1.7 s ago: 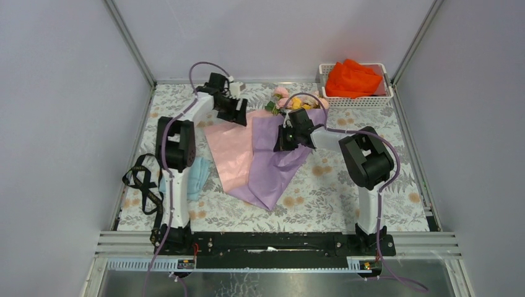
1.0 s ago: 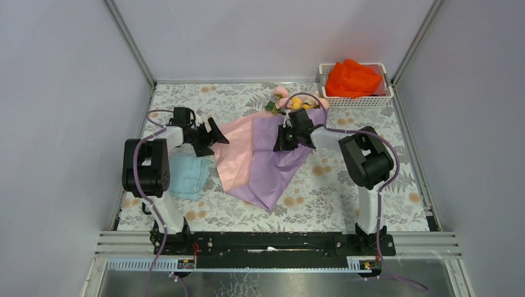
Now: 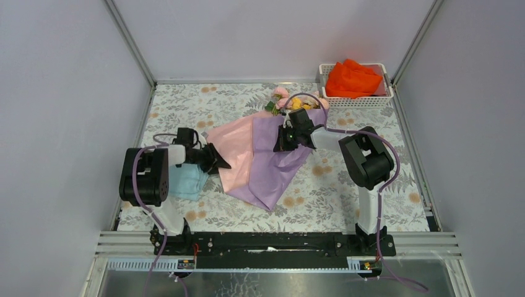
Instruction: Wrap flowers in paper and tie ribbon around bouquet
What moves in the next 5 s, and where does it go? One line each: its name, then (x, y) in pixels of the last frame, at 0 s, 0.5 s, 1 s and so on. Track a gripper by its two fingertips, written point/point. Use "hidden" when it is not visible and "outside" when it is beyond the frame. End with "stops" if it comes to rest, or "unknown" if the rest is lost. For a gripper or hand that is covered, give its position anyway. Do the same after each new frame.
purple and pink wrapping paper: (261, 156) (267, 155) (274, 154) (279, 153) (281, 153) (281, 153) (284, 153) (287, 155) (288, 159) (289, 164) (289, 164)
robot's left gripper: (228, 169)/(231, 166) (251, 144)/(251, 144) (279, 169)/(279, 169) (270, 186)/(270, 186) (270, 186)/(270, 186) (270, 185)/(270, 185) (274, 178)/(275, 197) (263, 165)/(264, 166) (273, 195)/(273, 197) (280, 203)/(277, 215) (277, 208)/(270, 224)
robot's right gripper: (274, 151)/(274, 151) (273, 151)/(273, 151) (268, 149)/(268, 149) (280, 135)/(280, 135) (301, 129)/(313, 133) (289, 146)/(297, 148) (308, 150)/(308, 150) (309, 155)/(309, 155) (308, 153)/(308, 153) (307, 154)/(307, 154) (307, 150)/(308, 150)

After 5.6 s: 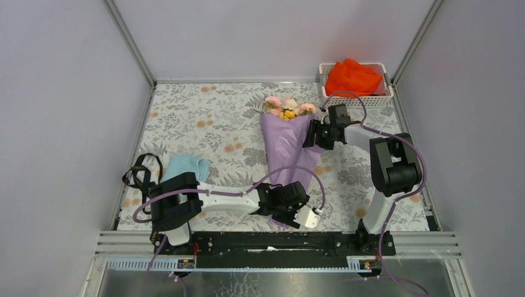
purple and pink wrapping paper: (289, 163) (288, 164) (287, 164) (286, 164) (286, 164) (286, 164) (286, 164) (286, 164) (286, 163) (282, 156) (276, 154)
pink and yellow flowers: (288, 110) (287, 110) (286, 110) (286, 110) (286, 110) (286, 110) (286, 110) (286, 110) (284, 109) (273, 106) (270, 104)
black ribbon: (145, 185) (145, 185) (145, 185) (148, 185) (151, 184) (177, 175) (210, 164) (238, 157) (236, 173) (228, 176) (224, 182)
robot's left gripper: (292, 200)/(287, 216) (292, 200)/(287, 216) (278, 172)/(277, 195) (146, 143)/(164, 147) (139, 175)/(153, 175) (151, 163)/(151, 163) (229, 57)/(229, 57) (256, 140)/(256, 140) (246, 182)/(246, 182) (240, 190)/(240, 190) (277, 219)/(277, 219)
robot's right gripper: (304, 146)/(316, 148) (300, 141)/(305, 143) (301, 145)/(301, 145) (302, 145)/(302, 145) (303, 146)/(303, 146) (303, 146)/(303, 146) (304, 146)/(304, 146) (305, 146)/(305, 146) (301, 141)/(301, 141) (298, 130)/(298, 130) (294, 130)/(294, 130)

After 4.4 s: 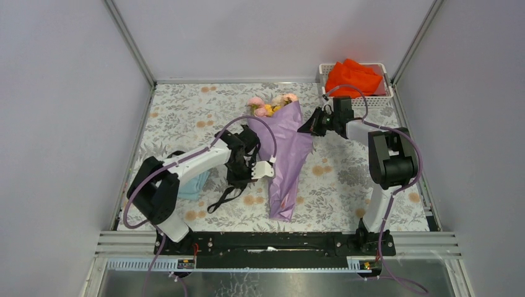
purple and pink wrapping paper: (283, 156) (277, 154) (273, 154) (270, 153) (269, 153) (269, 153) (268, 152) (267, 150) (265, 141) stops
pink and yellow flowers: (273, 106) (270, 104) (269, 104) (268, 104) (267, 104) (267, 104) (267, 103) (266, 103) (271, 93) stops
black ribbon: (229, 176) (223, 181) (230, 185) stops
robot's left gripper: (239, 189)/(239, 189) (269, 217)/(269, 217) (309, 215)/(308, 216) (301, 161)/(302, 185) (281, 161)/(287, 182) (281, 158)/(289, 175) (280, 163)/(280, 163) (280, 162)/(280, 162) (286, 158)/(286, 181) (277, 192)/(273, 212) (269, 200)/(265, 219)
robot's right gripper: (298, 131)/(298, 131) (295, 130)/(295, 130) (291, 131)/(291, 131) (290, 131)/(290, 131) (288, 131)/(288, 131) (288, 132)/(288, 132) (281, 137)/(292, 143) (275, 147)/(275, 147) (272, 133)/(272, 133) stops

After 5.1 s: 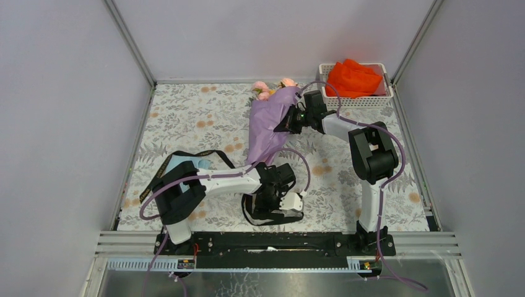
purple and pink wrapping paper: (264, 138) (264, 135) (263, 120) (265, 132) (266, 136) (267, 138) (267, 140) (267, 140) (263, 143) (256, 154) (258, 169)
pink and yellow flowers: (273, 90) (273, 88) (276, 81) (271, 85) (269, 87) (267, 89) (266, 91) (266, 91) (263, 93) (253, 105) (247, 118)
black ribbon: (233, 187) (235, 187) (239, 182) (242, 182) (243, 182) (243, 182) (243, 182) (243, 182) (244, 180) (253, 176) (267, 175)
robot's left gripper: (266, 202)/(263, 220) (277, 201)/(277, 201) (316, 158)/(316, 160) (305, 147)/(301, 172) (233, 131)/(241, 154) (155, 164)/(169, 172) (159, 158)/(168, 162) (159, 159)/(165, 161) (165, 154)/(165, 154) (200, 127)/(200, 127) (242, 95)/(242, 95)
robot's right gripper: (274, 131)/(274, 131) (274, 127)/(274, 127) (271, 117)/(271, 117) (273, 123)/(273, 123) (274, 128)/(274, 128) (273, 130)/(273, 130) (274, 132)/(274, 132) (275, 133)/(275, 133) (271, 134)/(271, 134) (264, 143)/(264, 143) (267, 164)/(267, 164)

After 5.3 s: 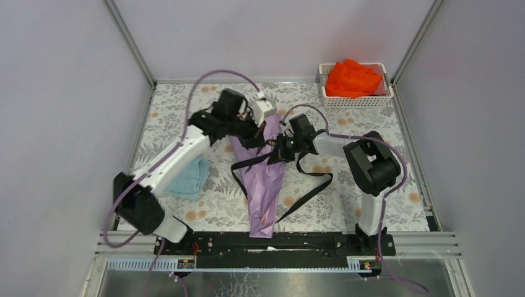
black ribbon: (275, 178) (275, 181) (276, 181) (277, 181) (288, 167) (286, 163) (283, 165) (282, 168) (278, 170) (270, 172) (266, 173)
robot's left gripper: (266, 145)/(266, 145) (262, 168)/(262, 168) (263, 168)/(263, 168) (263, 168)/(263, 168) (262, 167)/(262, 167) (261, 165)/(261, 165) (260, 164)/(260, 164) (257, 170)/(257, 170) (258, 168)/(258, 168) stops
robot's right gripper: (268, 163)/(268, 163) (270, 162)/(276, 163) (292, 158)/(309, 158) (304, 169)/(305, 169) (363, 102)/(363, 102) (337, 65)/(337, 65) (266, 123)/(266, 123) (310, 126)/(310, 126) (283, 123)/(283, 123) (268, 131)/(268, 131) (263, 143)/(263, 143)

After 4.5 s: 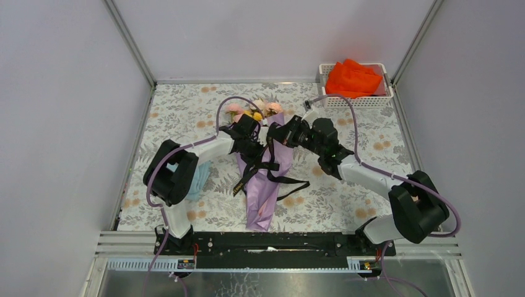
robot's left gripper: (260, 167)/(260, 167) (257, 165)/(257, 165) (255, 164)/(255, 164) (264, 157)/(264, 157) (251, 156)/(251, 156) (252, 145)/(252, 145) (256, 135)/(256, 135) (242, 108)/(253, 120) (257, 136)/(259, 155) (262, 143)/(261, 163) (264, 145)/(264, 159)
robot's right gripper: (268, 132)/(268, 132) (263, 145)/(263, 145) (253, 142)/(253, 142) (249, 144)/(249, 144) (250, 144)/(253, 144) (254, 146)/(260, 147) (256, 148)/(258, 148) (259, 147)/(259, 147) (262, 146)/(262, 146) stops

